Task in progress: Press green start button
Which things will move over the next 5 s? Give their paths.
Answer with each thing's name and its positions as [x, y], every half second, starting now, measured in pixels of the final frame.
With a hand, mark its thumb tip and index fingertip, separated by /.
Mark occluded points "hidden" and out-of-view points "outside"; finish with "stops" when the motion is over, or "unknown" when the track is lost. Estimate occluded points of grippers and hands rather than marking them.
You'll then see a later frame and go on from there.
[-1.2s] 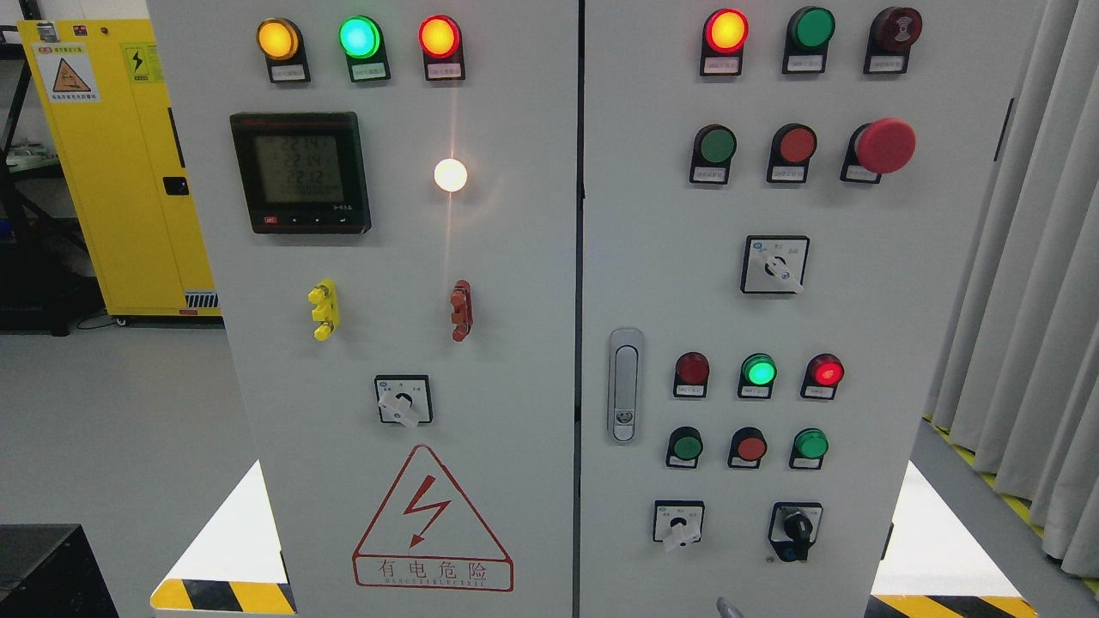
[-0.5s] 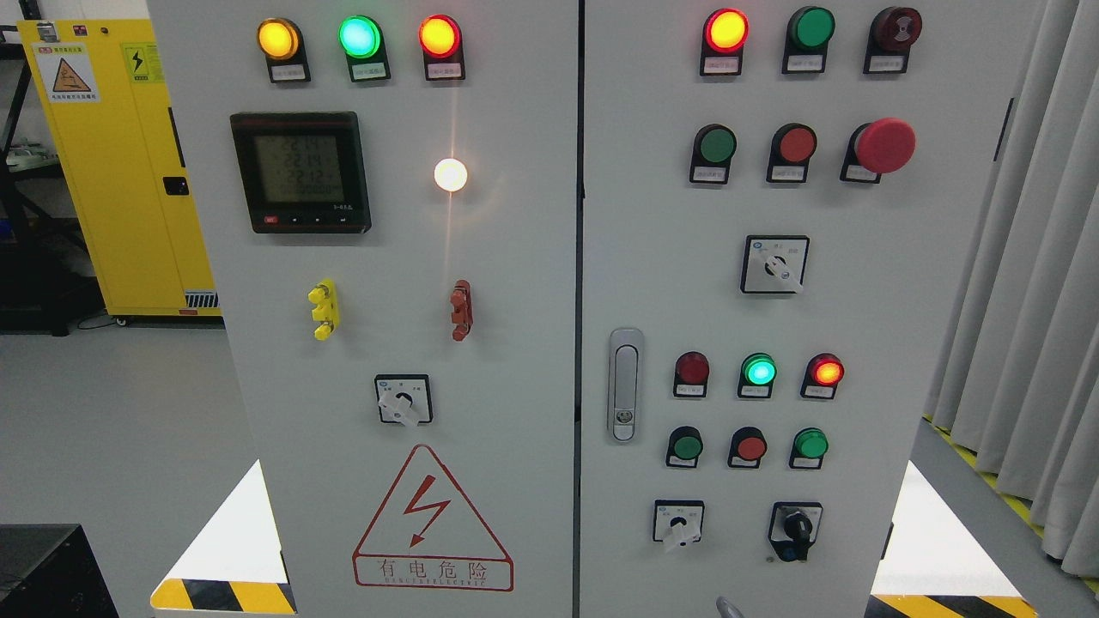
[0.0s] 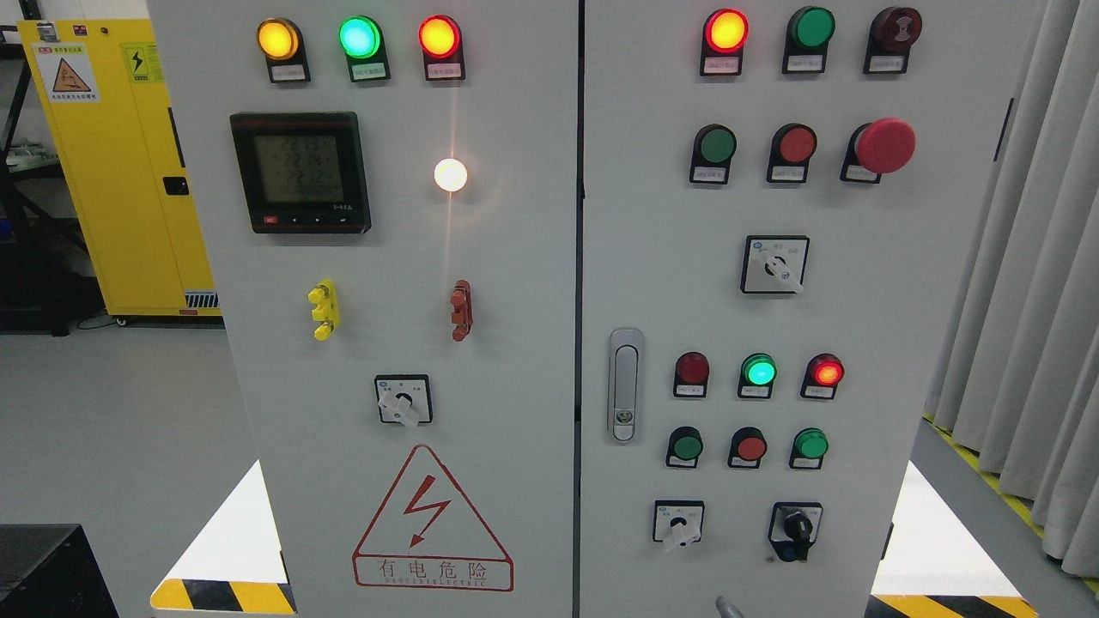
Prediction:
robot hand: [701, 616]/[721, 601] [696, 616]/[715, 581] [691, 616]/[709, 562] [687, 607]/[702, 521] [690, 571]/[701, 476] [697, 544]/[699, 455] [699, 536]/[694, 450] [692, 534]/[687, 452] stops

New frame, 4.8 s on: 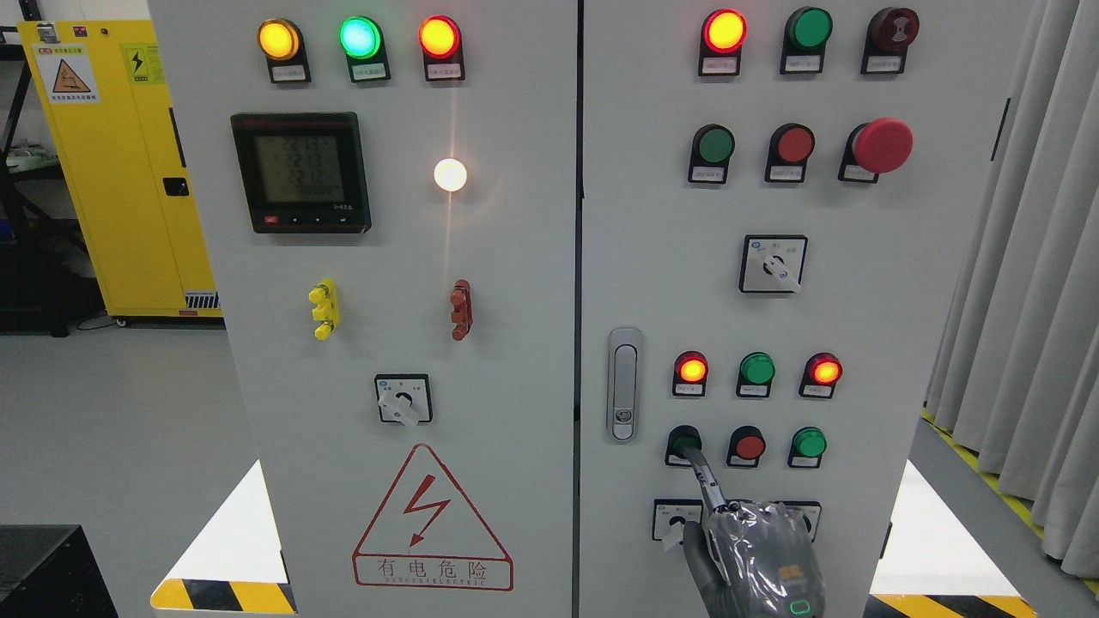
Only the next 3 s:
robot hand: [690, 525]/[685, 448] [686, 527]/[681, 449] [695, 527]/[689, 452] [689, 534]/[680, 452] [682, 567]/[702, 479] [695, 575]/[718, 487] [708, 584]/[733, 494]

